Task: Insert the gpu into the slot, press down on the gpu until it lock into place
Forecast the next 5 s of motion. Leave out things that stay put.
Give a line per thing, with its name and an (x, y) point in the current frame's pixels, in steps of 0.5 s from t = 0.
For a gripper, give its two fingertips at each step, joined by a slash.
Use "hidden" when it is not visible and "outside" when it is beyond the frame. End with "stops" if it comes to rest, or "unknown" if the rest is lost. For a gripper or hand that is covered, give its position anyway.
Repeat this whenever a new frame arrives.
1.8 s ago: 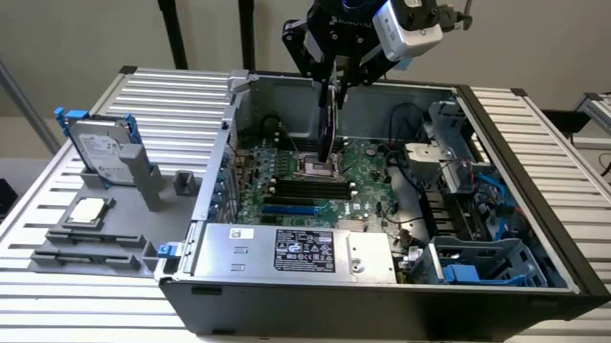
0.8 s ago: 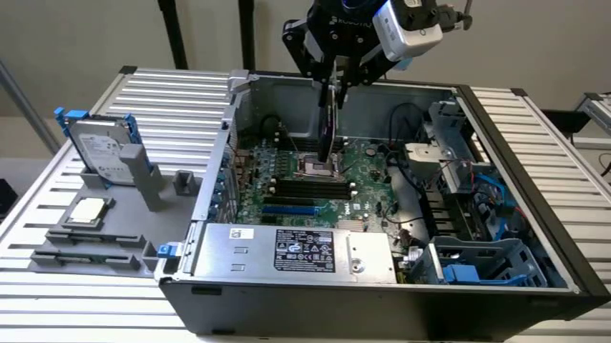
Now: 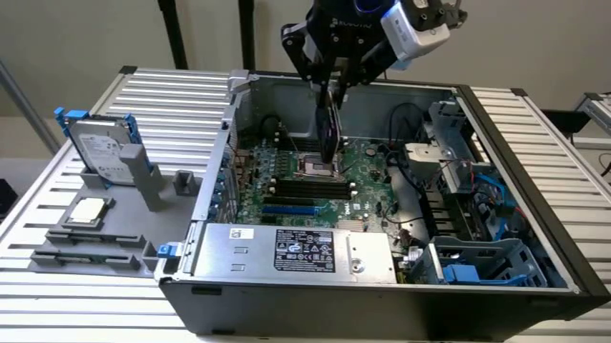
graphics card with black cooler: (327, 119) (326, 121) (325, 122) (323, 122) (321, 122) (319, 122) (318, 123) (316, 125) (315, 126) stops
gripper: (333, 103)/(320, 103) (331, 104)/(319, 104) (329, 105)/(317, 106) (328, 106)/(316, 108) (326, 108)/(315, 110) (325, 109)/(314, 112) (324, 111)/(314, 115) (324, 113)/(315, 117) (323, 115)/(315, 120) (323, 117)/(316, 122) (322, 119)/(316, 125)

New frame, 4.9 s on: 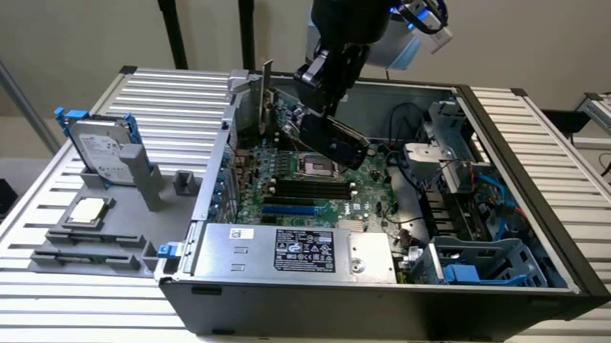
graphics card with black cooler: (314, 130) (314, 132) (313, 134) (313, 136) (312, 139) (312, 141) (311, 142) (305, 147) (300, 152) (295, 157) (293, 161)
gripper: (323, 118)/(316, 124) (322, 121)/(317, 127) (322, 123)/(318, 130) (321, 126)/(318, 133) (321, 128)/(319, 136) (320, 130)/(319, 138) (319, 130)/(319, 138) (314, 135)/(314, 143) (307, 141)/(306, 149) (302, 144)/(301, 153) (302, 149)/(301, 158)

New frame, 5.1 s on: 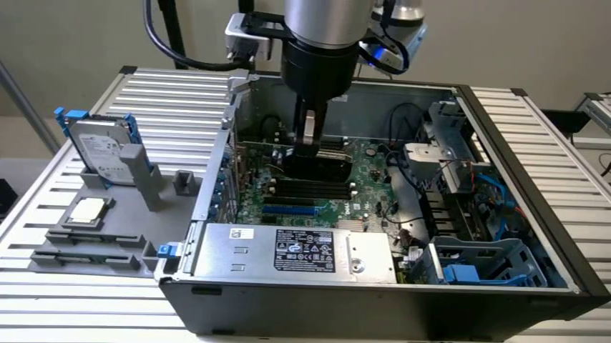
graphics card with black cooler: (293, 162) (292, 167) (291, 172) (290, 176) (290, 180) (289, 185) (288, 189) stops
gripper: (301, 150)/(301, 159) (301, 156)/(300, 165) (300, 161)/(300, 170) (300, 166)/(299, 175) (299, 170)/(299, 179) (299, 174)/(298, 183) (297, 178)/(297, 187) (296, 181)/(296, 190) stops

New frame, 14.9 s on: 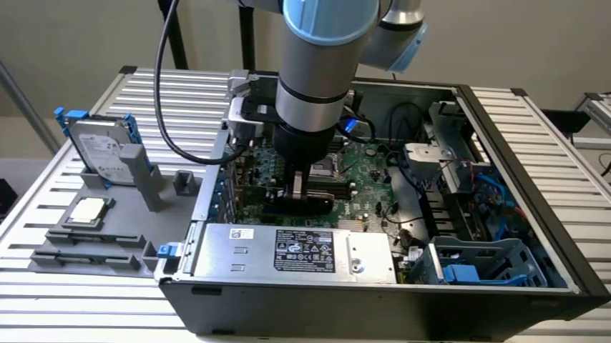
gripper: (290, 191)/(290, 200) (290, 185)/(290, 198) (291, 176)/(290, 189) (291, 169)/(290, 182) (289, 172)/(288, 180) (281, 175)/(281, 176) (270, 175)/(270, 175) (259, 174)/(259, 175) (250, 177)/(250, 177) stops

